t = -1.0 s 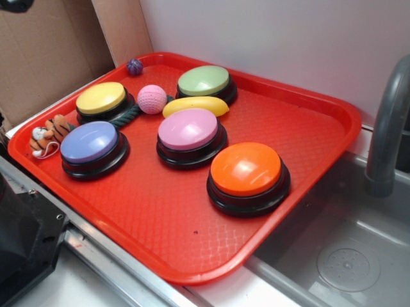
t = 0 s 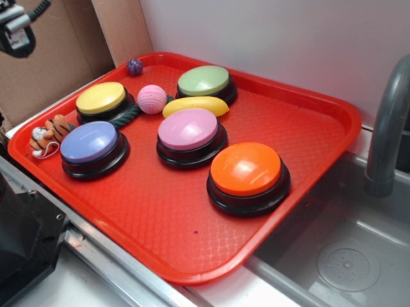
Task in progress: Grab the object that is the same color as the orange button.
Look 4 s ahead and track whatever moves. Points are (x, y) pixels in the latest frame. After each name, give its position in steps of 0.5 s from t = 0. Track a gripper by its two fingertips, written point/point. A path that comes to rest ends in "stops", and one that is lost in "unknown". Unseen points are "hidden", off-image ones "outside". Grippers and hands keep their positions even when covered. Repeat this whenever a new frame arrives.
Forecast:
orange striped plush tiger: (50, 134) (50, 134) (50, 134) (50, 134) (49, 131) (45, 128) (37, 109) (29, 64) (49, 38)
robot's right gripper: (1, 39)/(26, 51) (22, 77)/(37, 94) (23, 105)/(33, 125) (24, 119)/(34, 138) (44, 121)/(55, 142) (57, 130)/(66, 149) (46, 119)/(56, 129) (41, 68)/(61, 70) (78, 47)/(103, 47)

